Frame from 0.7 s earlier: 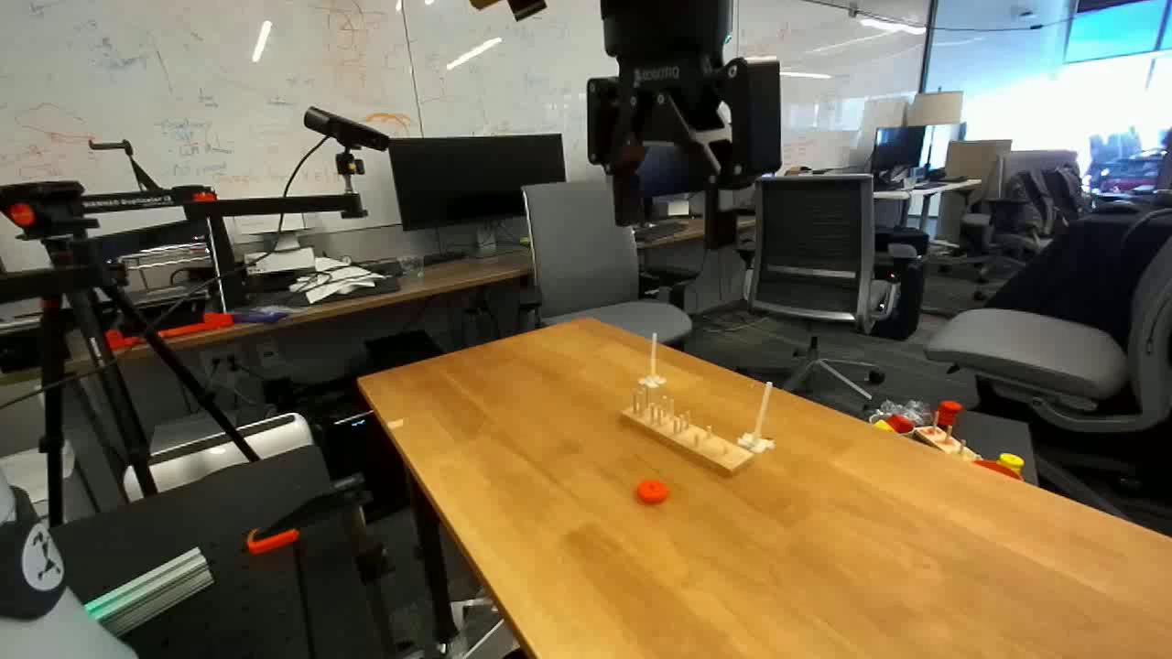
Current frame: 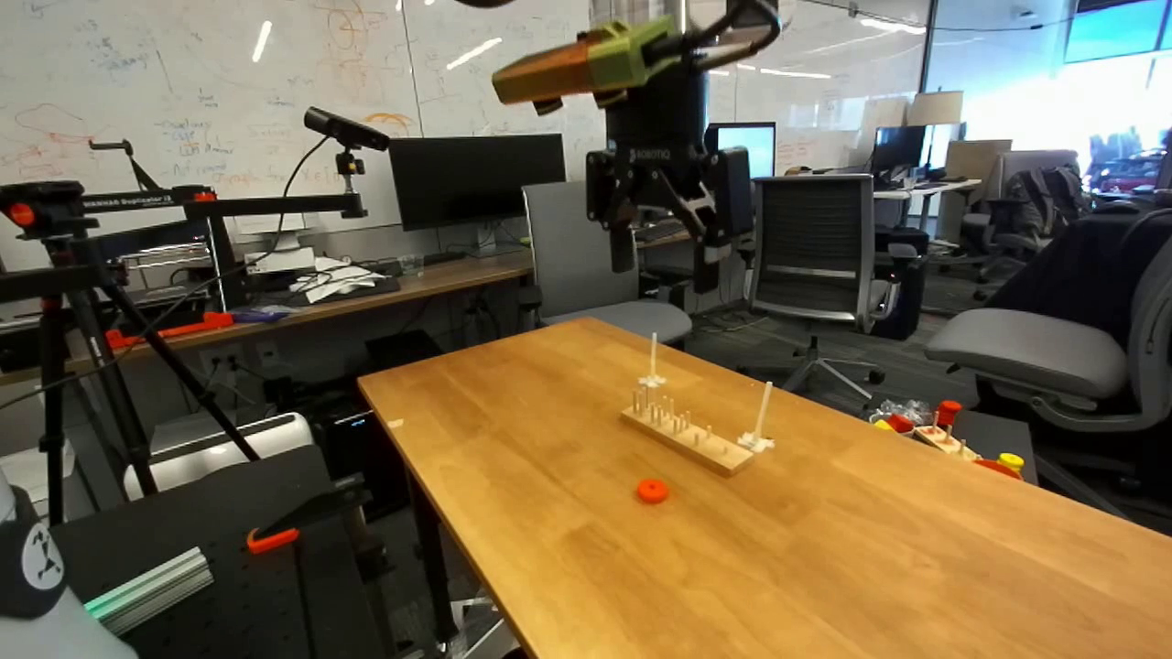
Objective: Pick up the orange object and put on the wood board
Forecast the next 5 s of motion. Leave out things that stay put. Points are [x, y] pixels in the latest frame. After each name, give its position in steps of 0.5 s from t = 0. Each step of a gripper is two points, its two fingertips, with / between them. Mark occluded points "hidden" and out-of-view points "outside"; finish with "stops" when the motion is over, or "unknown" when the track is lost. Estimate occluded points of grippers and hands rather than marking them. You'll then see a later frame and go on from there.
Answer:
orange ring disc: [652, 491] [652, 491] [652, 491] [652, 491] [652, 491] [652, 491] [656, 491] [664, 491] [695, 441] [695, 411] [693, 407]
gripper: [705, 294]/[627, 276] [688, 396]/[623, 374] [697, 458]/[635, 438] [684, 480]/[627, 460] [690, 491]/[634, 470] [684, 500]/[631, 475] [666, 497]/[638, 482] [679, 499]/[656, 484] [713, 451]/[690, 438] [711, 407]/[689, 398] [707, 410]/[685, 401]

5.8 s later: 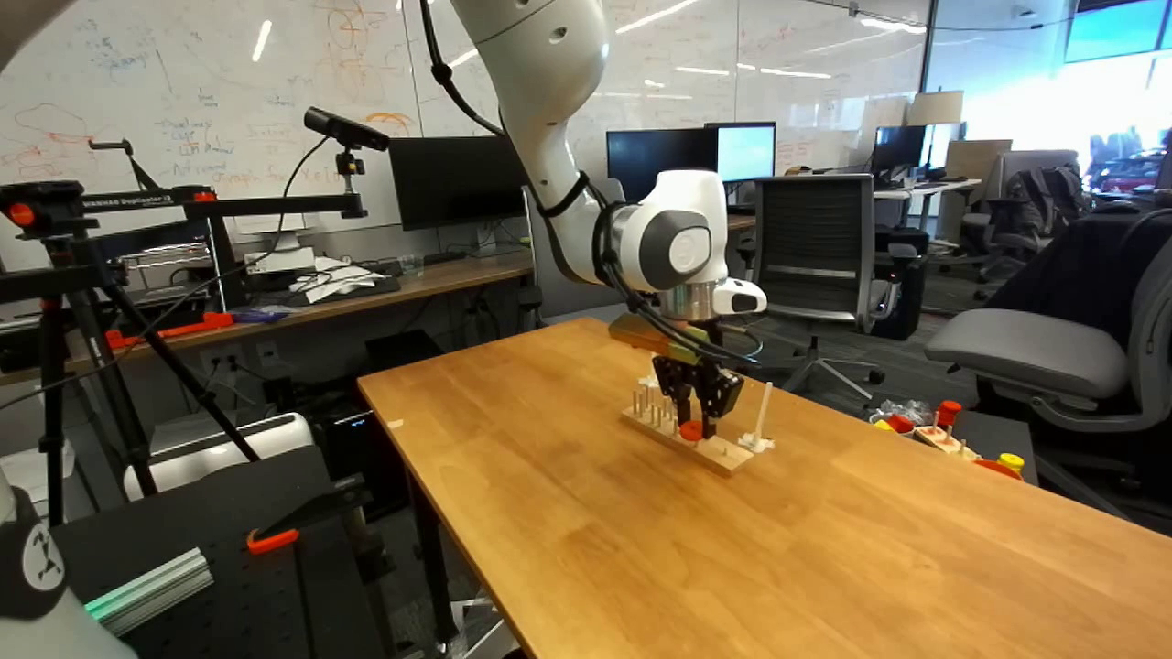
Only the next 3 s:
gripper: [708, 435]/[685, 426] [715, 438]/[692, 428] [718, 443]/[689, 430] [725, 414]/[676, 396] [694, 366]/[643, 352] [646, 362]/[594, 347] [615, 367]/[561, 349]

